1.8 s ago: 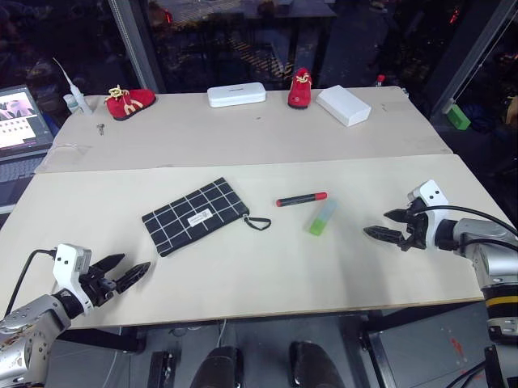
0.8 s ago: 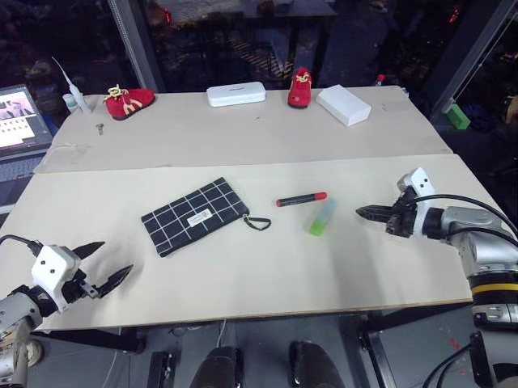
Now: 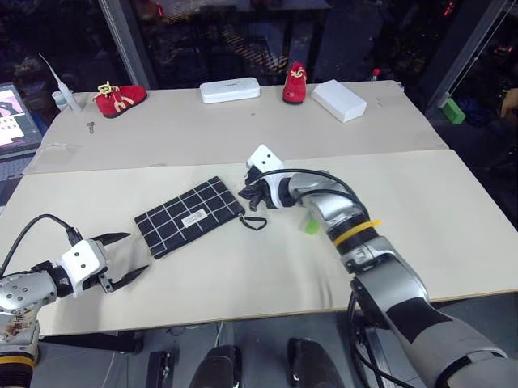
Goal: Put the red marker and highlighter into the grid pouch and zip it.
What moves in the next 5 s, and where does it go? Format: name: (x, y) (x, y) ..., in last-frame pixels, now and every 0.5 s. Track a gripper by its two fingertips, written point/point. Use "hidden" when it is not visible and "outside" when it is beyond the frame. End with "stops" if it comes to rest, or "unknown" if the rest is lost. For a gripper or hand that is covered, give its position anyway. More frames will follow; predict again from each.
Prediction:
black grid pouch: (189, 217) (185, 218) (189, 218) (191, 218) (191, 218) (194, 215) (198, 209) (210, 195) stops
left gripper: (131, 234)/(150, 265) (133, 237)/(151, 268) (137, 236)/(155, 267) (154, 221)/(175, 254) (170, 221)/(190, 250) (180, 226)/(194, 242) (189, 229)/(196, 233) (197, 211)/(201, 215) stops
right gripper: (240, 192)/(238, 194) (226, 200)/(225, 204) (221, 221)/(221, 225) (224, 221)/(225, 226) (226, 219)/(226, 224) (228, 212)/(226, 217) (234, 171)/(218, 184) (267, 170)/(250, 183) (270, 181)/(252, 194) (259, 187)/(247, 196) (248, 192)/(243, 197)

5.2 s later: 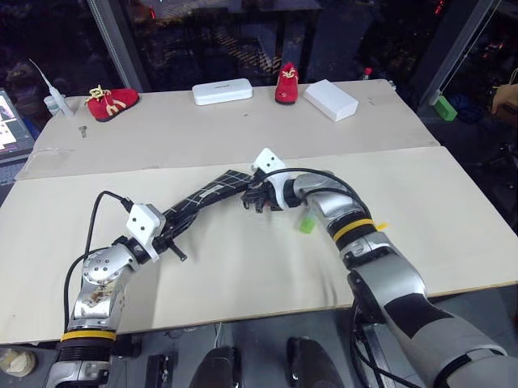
black grid pouch: (209, 196) (215, 196) (218, 196) (219, 196) (221, 195) stops
green highlighter: (314, 215) (314, 215) (315, 215) (318, 215) (319, 215) (318, 215) (318, 215) (318, 215) (318, 215) (328, 199) (337, 183)
left gripper: (194, 210)/(198, 214) (198, 206)/(202, 210) (201, 206)/(205, 210) (203, 210)/(207, 214) (207, 212)/(211, 216) (213, 212)/(217, 217) stops
right gripper: (244, 194)/(241, 198) (208, 212)/(205, 216) (214, 212)/(208, 219) (275, 181)/(263, 195) (317, 180)/(301, 190) (323, 198)/(309, 204) (322, 202)/(309, 207) (322, 206)/(309, 210) (323, 211)/(310, 213) (332, 197)/(319, 199) (340, 182)/(329, 185)

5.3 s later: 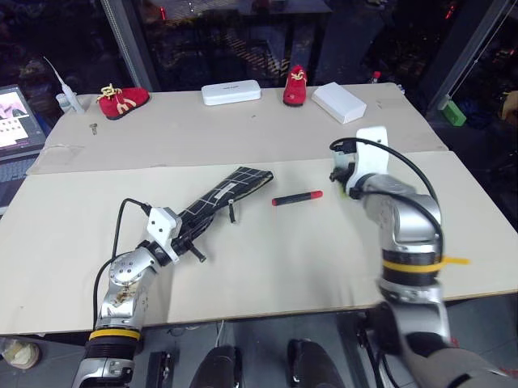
green highlighter: (343, 173) (286, 164) (264, 178) (261, 176) (248, 185) (237, 182) (237, 185) (239, 189) stops
left gripper: (211, 212)/(215, 216) (201, 210)/(205, 214) (202, 208)/(206, 212) (205, 208)/(209, 212) (205, 209)/(209, 213) (205, 209)/(209, 213) (205, 209)/(209, 213) (204, 210)/(208, 214) stops
right gripper: (346, 174)/(334, 176) (290, 160)/(287, 172) (267, 169)/(269, 184) (264, 167)/(267, 181) (244, 179)/(248, 194) (244, 167)/(248, 191) (270, 157)/(271, 184) (289, 176)/(288, 199) (290, 190)/(286, 209) (288, 197)/(282, 211) (296, 198)/(291, 206)

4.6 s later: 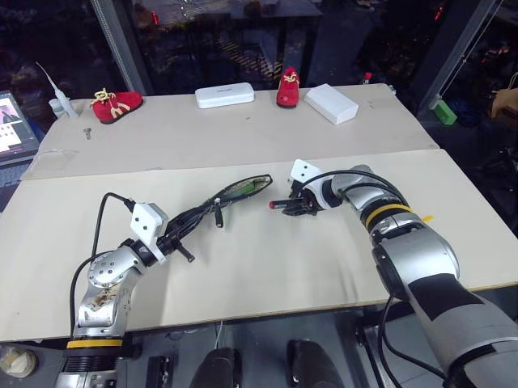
black grid pouch: (218, 200) (219, 198) (224, 199) (229, 200) (226, 200) (223, 200) (223, 198) (227, 199) (229, 199) (230, 199) (236, 199)
red and black marker: (295, 203) (308, 204) (294, 192) (282, 182) hidden hidden hidden (229, 200) hidden hidden hidden
left gripper: (200, 210)/(204, 214) (201, 208)/(205, 212) (207, 209)/(212, 213) (213, 210)/(217, 214) (213, 211)/(217, 215) (212, 211)/(216, 215) (212, 211)/(216, 215) (212, 212)/(216, 216) (214, 212)/(218, 216) (215, 212)/(219, 216) (218, 212)/(222, 216)
right gripper: (288, 199)/(282, 212) (298, 197)/(294, 205) (284, 186)/(283, 195) (273, 177)/(274, 188) (255, 181)/(257, 197) (237, 186)/(240, 206) (239, 187)/(238, 212) (278, 202)/(277, 223) (238, 211)/(232, 228) (226, 215)/(222, 224) (268, 205)/(266, 209)

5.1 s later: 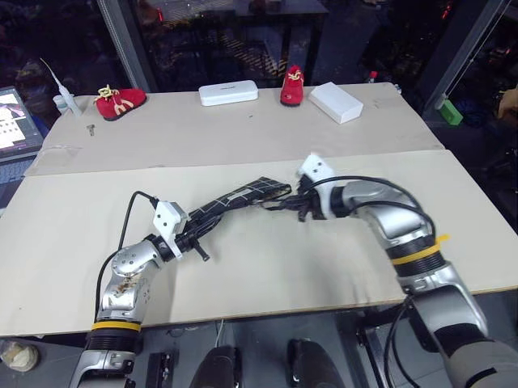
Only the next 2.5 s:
black grid pouch: (237, 200) (239, 199) (245, 204) (264, 216) (275, 226) (277, 230)
left gripper: (219, 213)/(223, 217) (219, 213)/(223, 217) (227, 221)/(231, 225) (239, 221)/(247, 233) (244, 217)/(257, 239) (219, 208)/(236, 226)
right gripper: (281, 201)/(279, 205) (310, 179)/(309, 183) (328, 185)/(314, 203) (345, 202)/(332, 223) (351, 212)/(337, 232) (355, 217)/(342, 236)

